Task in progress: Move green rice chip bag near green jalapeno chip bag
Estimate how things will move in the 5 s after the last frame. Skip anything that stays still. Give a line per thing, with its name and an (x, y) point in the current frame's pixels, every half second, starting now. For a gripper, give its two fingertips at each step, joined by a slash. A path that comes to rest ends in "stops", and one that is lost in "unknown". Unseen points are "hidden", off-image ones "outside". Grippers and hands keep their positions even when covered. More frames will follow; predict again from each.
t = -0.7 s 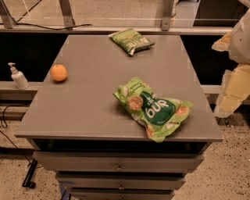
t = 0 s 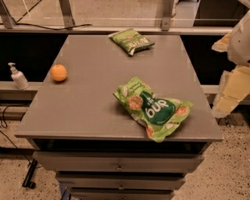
green Dang rice chip bag: (152, 109) (152, 109) (152, 109) (151, 109) (152, 105) (155, 94) (159, 72) (161, 67) (161, 66) (163, 50) (162, 35)
robot gripper with yellow fingers: (217, 114)/(214, 48) (187, 110)/(193, 54) (157, 105)/(173, 60) (141, 106)/(156, 75) (139, 102)/(149, 86) (143, 91)/(148, 84) (150, 68)/(154, 62) (151, 62)/(155, 57) (151, 61)/(155, 56) (153, 46)/(157, 41) (154, 32)/(157, 27)

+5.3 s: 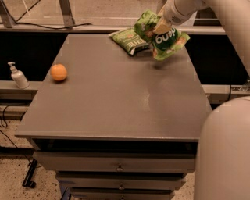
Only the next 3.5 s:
green Dang rice chip bag: (161, 36) (165, 41) (168, 44) (166, 44) (162, 44) (159, 44) stops
robot gripper with yellow fingers: (152, 33)/(156, 28) (156, 38)/(159, 33) (158, 41)/(161, 36) (157, 43)/(160, 32) (154, 49)/(158, 20) (158, 53)/(165, 10) (173, 52)/(188, 8) (189, 52)/(212, 5)

